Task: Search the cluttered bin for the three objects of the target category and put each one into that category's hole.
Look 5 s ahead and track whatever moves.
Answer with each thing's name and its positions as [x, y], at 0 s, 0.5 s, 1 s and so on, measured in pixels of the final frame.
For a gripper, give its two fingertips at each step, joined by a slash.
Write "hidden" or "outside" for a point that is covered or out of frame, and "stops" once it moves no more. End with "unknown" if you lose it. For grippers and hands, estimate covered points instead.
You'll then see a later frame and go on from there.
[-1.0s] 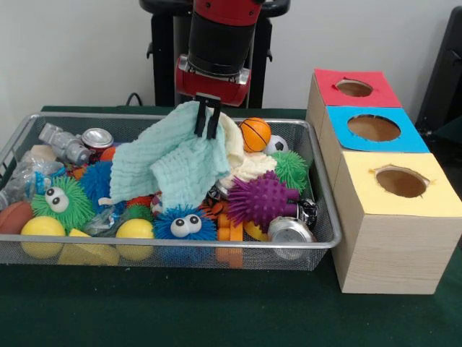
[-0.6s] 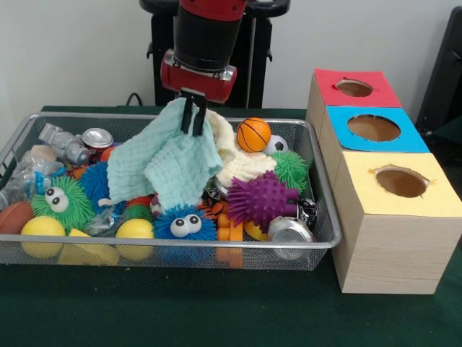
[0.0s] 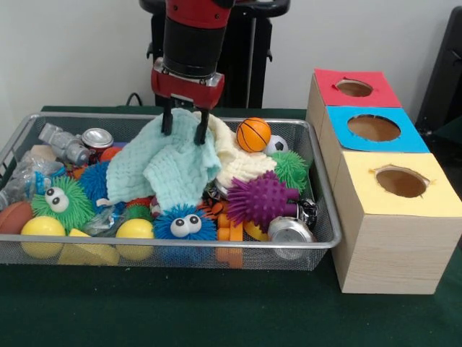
light blue cloth: [165, 160] [160, 159] [141, 160] [146, 159] [146, 159] [146, 160] [147, 161] [152, 162] [167, 165] [209, 164] [248, 167]
cream cloth: [230, 153] [227, 152] [216, 155] [217, 155] [217, 155] [217, 155] [217, 155] [219, 156] [226, 158] [248, 159] [266, 159]
purple spiky toy: [261, 200] [261, 200] [261, 200] [261, 200] [261, 200] [261, 200] [261, 200] [262, 200] [266, 199] [275, 193] [285, 189]
green googly-eyed puffer ball: [63, 205] [63, 205] [63, 205] [63, 205] [63, 205] [63, 205] [62, 206] [65, 208] [70, 208] [73, 207] [74, 207]
blue googly-eyed puffer ball: [185, 233] [185, 233] [185, 233] [185, 233] [185, 233] [185, 233] [185, 233] [187, 233] [196, 233] [213, 235] [231, 237]
blue puffer ball: [102, 185] [102, 185] [102, 185] [102, 185] [102, 185] [102, 186] [102, 187] [107, 191] [118, 200] [161, 204] [201, 210]
yellow smiley ball: [136, 239] [136, 239] [136, 239] [136, 239] [136, 239] [136, 239] [136, 239] [139, 238] [151, 231] [170, 225] [192, 225]
yellow wedge block: [86, 250] [86, 250] [86, 250] [86, 250] [86, 250] [86, 250] [88, 250] [93, 251] stops
small clear plastic bottle: [66, 144] [66, 144] [66, 144] [66, 144] [66, 144] [64, 148] [56, 155] [59, 166] [73, 171] [73, 159] [73, 164]
crushed bottle with blue label: [29, 181] [29, 181] [29, 181] [29, 181] [29, 181] [27, 182] [22, 184] [19, 187] [25, 191] stops
black soda can with silver top: [97, 145] [97, 145] [97, 145] [97, 145] [97, 145] [95, 151] [90, 158] [89, 167] [106, 163] [121, 167] [125, 169]
red-orange ball: [114, 161] [114, 161] [114, 161] [114, 161] [114, 161] [114, 162] [112, 164] [113, 166] [118, 169] [157, 166] [202, 172]
crumpled clear plastic bottle: [106, 222] [106, 222] [106, 222] [106, 222] [106, 222] [106, 222] [107, 223] [110, 223] [118, 219] [132, 220] [138, 233]
crushed silver can: [290, 236] [290, 236] [290, 236] [290, 236] [290, 236] [290, 236] [290, 236] [290, 236] [291, 236] [295, 235] [297, 230]
crushed black can: [303, 213] [303, 213] [303, 213] [303, 213] [303, 213] [303, 213] [303, 213] [303, 213] [305, 214] [311, 208] [315, 199]
orange building brick: [230, 239] [230, 239] [230, 239] [230, 239] [230, 239] [230, 239] [230, 239] [232, 239] [242, 241] [258, 241] [270, 243]
light orange building brick: [81, 176] [81, 176] [81, 176] [81, 176] [81, 176] [80, 176] [80, 178] hidden hidden [162, 184] [179, 180]
wooden cube: [43, 158] [43, 158] [43, 158] [43, 158] [43, 158] [42, 160] [39, 165] [36, 171] [42, 168] stops
small green spiky ball: [138, 218] [138, 218] [138, 218] [138, 218] [138, 218] [138, 218] [139, 218] [140, 220] hidden hidden [175, 231]
gripper: [190, 140]/[168, 134] [178, 137]/[155, 130] [119, 125]/[98, 117] [65, 118]/[46, 109] [87, 132]/[67, 125] [89, 140]/[69, 135] [85, 149]/[62, 146] [88, 164]/[63, 163] [120, 178]/[96, 180] [170, 188]/[145, 191] [214, 192]/[188, 195]

